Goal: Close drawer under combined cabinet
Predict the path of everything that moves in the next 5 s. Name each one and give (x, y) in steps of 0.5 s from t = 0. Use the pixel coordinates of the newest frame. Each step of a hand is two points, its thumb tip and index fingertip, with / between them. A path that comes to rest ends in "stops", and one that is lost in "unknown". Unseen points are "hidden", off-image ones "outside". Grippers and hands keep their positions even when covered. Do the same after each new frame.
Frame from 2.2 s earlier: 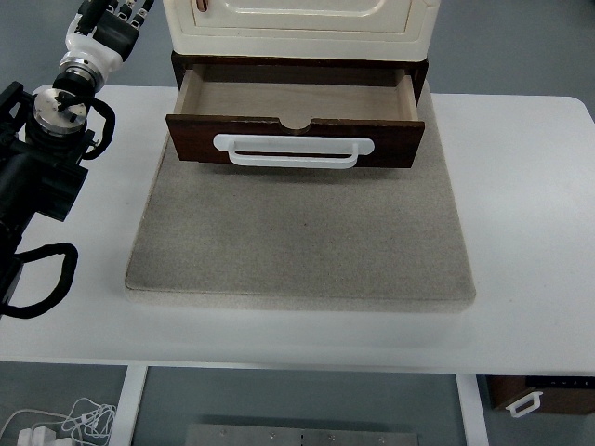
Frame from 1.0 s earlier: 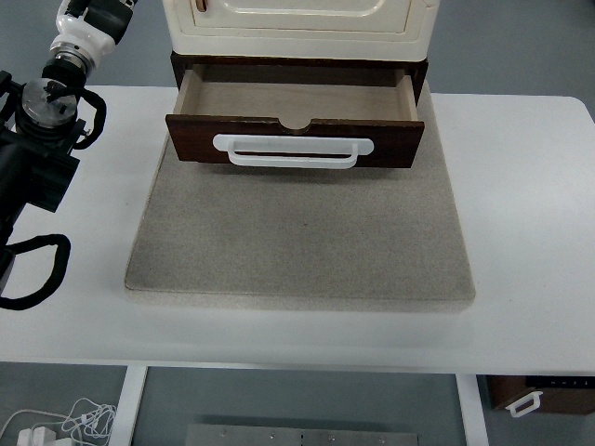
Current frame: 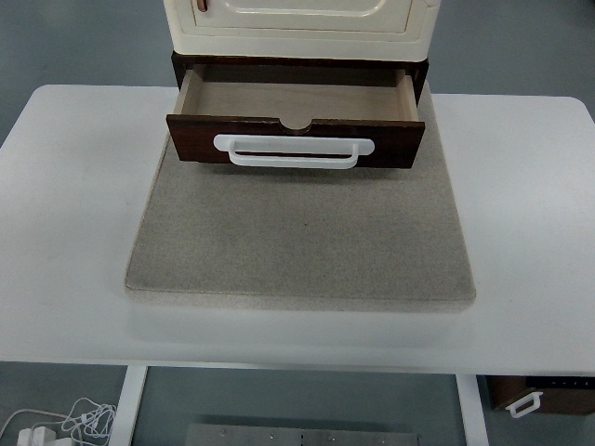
dark wooden drawer with white handle: (296, 119) (296, 119) (296, 119) (296, 119) (296, 119) (296, 119) (296, 118) (296, 111) (297, 104) (297, 99) (297, 94)
black and white robot hand: outside outside outside (451, 103)/(506, 3) (373, 272)/(463, 205) (320, 271)/(394, 219) (281, 256)/(341, 211) (278, 234)/(333, 189) (276, 215)/(326, 170) (276, 200)/(320, 154) (276, 186)/(315, 139)

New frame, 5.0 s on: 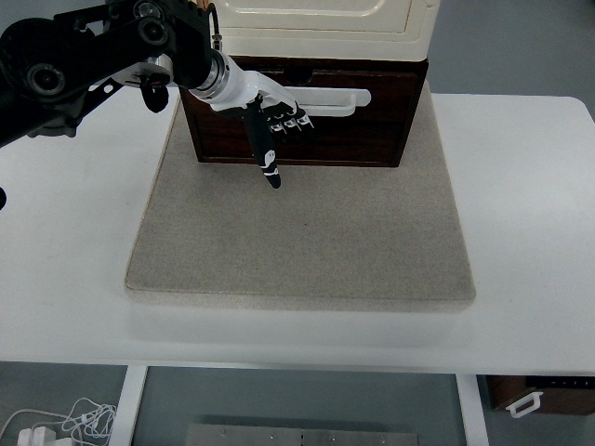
black and white robot hand: (276, 186)/(315, 139) (276, 179)/(312, 134) (276, 177)/(312, 132) (310, 197)/(356, 149) (394, 137)/(453, 60) outside outside outside outside outside outside

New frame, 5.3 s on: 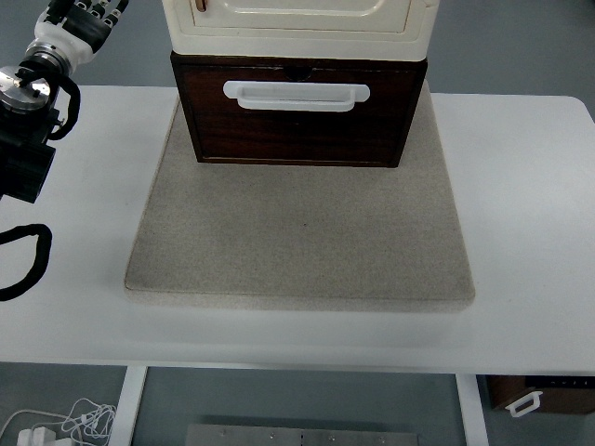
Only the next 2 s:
black and white robot hand: (65, 0)/(90, 0) (79, 0)/(103, 0) stops

